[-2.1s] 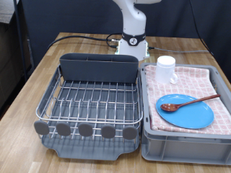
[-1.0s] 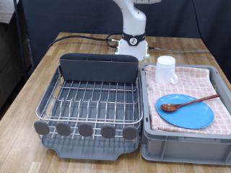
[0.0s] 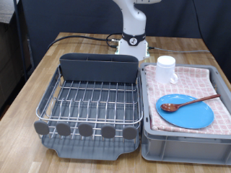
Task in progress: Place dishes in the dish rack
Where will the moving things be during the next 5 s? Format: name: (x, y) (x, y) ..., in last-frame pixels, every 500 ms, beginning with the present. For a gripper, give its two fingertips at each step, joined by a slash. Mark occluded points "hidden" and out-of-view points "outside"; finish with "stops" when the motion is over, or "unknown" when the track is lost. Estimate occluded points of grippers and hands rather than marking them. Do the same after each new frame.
gripper: outside outside (195, 11)/(223, 18) (200, 43)/(228, 50) (197, 59)/(223, 67) (196, 71)/(220, 81) (192, 83)/(214, 93) (186, 91)/(207, 103) (183, 96)/(204, 107) (185, 100)/(203, 109) (189, 103)/(197, 107)

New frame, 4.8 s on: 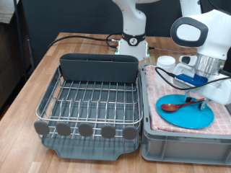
brown wooden spoon: (190, 103) (190, 105) (192, 90) (186, 75) (180, 59) (169, 46) (152, 39) (140, 37) (126, 36) (119, 36) (118, 40)
gripper: (187, 101)/(201, 108) (192, 104)/(195, 105) (196, 89)/(198, 90) (195, 68)/(198, 69) (186, 52)/(188, 53) (170, 46)/(171, 47) (153, 37)/(154, 38) (141, 38)/(141, 39) (126, 36)/(126, 37) (120, 36)/(119, 37) (120, 41)/(119, 42)

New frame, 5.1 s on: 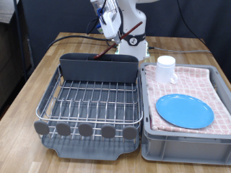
brown wooden spoon: (118, 41) (117, 50) (117, 60) stops
gripper: (119, 42)/(119, 43) (119, 51)/(119, 51) (114, 55)/(113, 58) (117, 51)/(115, 59) (125, 38)/(125, 46) (143, 26)/(152, 34) (148, 27)/(163, 34) (153, 37)/(174, 43) (163, 50)/(186, 56) (162, 72)/(184, 76) (161, 76)/(183, 80)

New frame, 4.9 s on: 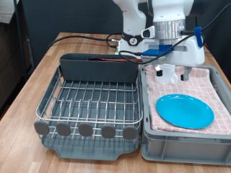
blue plate: (185, 111) (185, 111) (185, 111) (185, 111) (185, 111) (185, 111) (185, 111) (185, 112) (187, 112) (194, 115) (196, 114)
gripper: (161, 76)/(183, 80) (163, 77)/(184, 80) (162, 79)/(182, 81) (160, 83)/(179, 85) (160, 86)/(179, 88) (161, 91)/(180, 93) (162, 96)/(181, 98) (163, 97)/(182, 99) (164, 97)/(183, 99) (170, 98)/(179, 98) (175, 98)/(176, 98)

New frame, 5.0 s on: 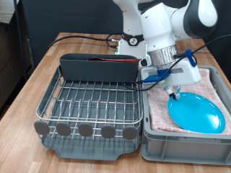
blue plate: (196, 114) (188, 109) (180, 104) (171, 99) (154, 80) (139, 64) (126, 56) (95, 41) (77, 34) (72, 38) (68, 50)
gripper: (175, 98)/(176, 98) (170, 97)/(171, 97) (163, 89)/(164, 89) (155, 78)/(155, 78) (144, 59)/(144, 59) (129, 39)/(130, 40) (117, 30)/(118, 31) (81, 13)/(82, 13) (62, 4)/(63, 5) (63, 8)/(64, 8) (61, 24)/(62, 25)

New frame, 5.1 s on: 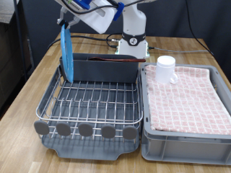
blue plate: (67, 53) (65, 60) (61, 70) (59, 81) (60, 89) (62, 92) (58, 92) stops
gripper: (60, 26)/(61, 27) (58, 35)/(59, 35) (54, 46)/(54, 46) (52, 58)/(53, 58) (54, 66)/(54, 66) (57, 70)/(57, 70) (59, 67)/(67, 72) (63, 51)/(89, 60) (68, 25)/(97, 33) (87, 3)/(117, 10) (124, 0)/(152, 2)

